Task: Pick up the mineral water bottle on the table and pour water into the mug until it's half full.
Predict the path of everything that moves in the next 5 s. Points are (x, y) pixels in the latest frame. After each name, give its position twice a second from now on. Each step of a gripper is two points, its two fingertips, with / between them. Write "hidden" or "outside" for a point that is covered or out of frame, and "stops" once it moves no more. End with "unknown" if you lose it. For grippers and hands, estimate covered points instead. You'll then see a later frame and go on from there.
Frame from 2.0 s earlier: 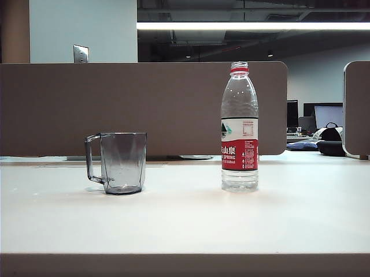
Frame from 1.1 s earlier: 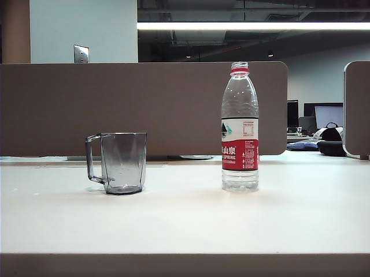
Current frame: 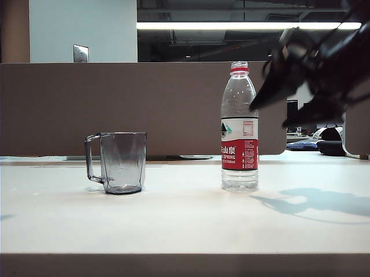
clear water bottle with red label: (240, 128) (239, 128) (239, 128) (239, 128) (240, 128) (239, 123) (234, 99) (226, 82) (212, 79) (198, 111) (200, 113)
robot's right gripper: (255, 106)/(288, 121) (233, 148)/(265, 153) (226, 149)/(256, 153) (222, 137)/(251, 144) (226, 138)/(248, 143) (229, 136)/(250, 140) (241, 117)/(263, 115) (215, 75)/(235, 64) (212, 91)/(224, 74) (206, 126)/(212, 105) (207, 124)/(211, 101)

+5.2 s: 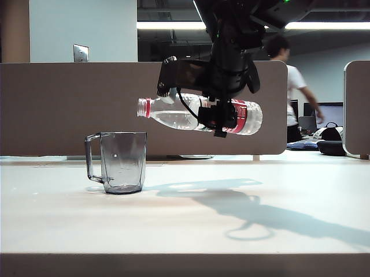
clear water bottle with red label: (201, 114) (202, 115) (202, 110) (202, 104) (201, 101) (201, 101) (201, 101) (201, 106) (205, 108) (210, 107) (233, 118)
robot's right gripper: (211, 125)/(213, 102) (214, 126)/(213, 102) (212, 118)/(212, 95) (212, 112)/(212, 89) (212, 112)/(212, 89) (212, 113)/(212, 89) (212, 113)/(213, 89) (209, 119)/(215, 97) (195, 123)/(217, 113) (199, 116)/(224, 116) (224, 129)/(251, 133)

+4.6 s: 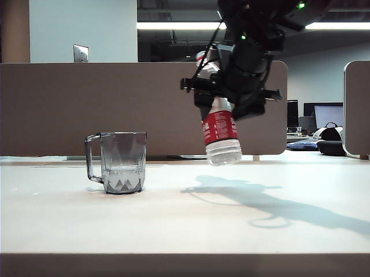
clear water bottle with red label: (216, 110) (239, 120) (246, 128) stops
robot's left gripper: outside outside outside outside outside outside outside (3, 48)/(3, 48) (8, 105)/(8, 105) outside outside
robot's right gripper: (204, 117)/(229, 120) (229, 127)/(255, 131) (223, 134)/(263, 138) (230, 125)/(272, 129) (254, 65)/(302, 75) outside outside outside outside outside outside

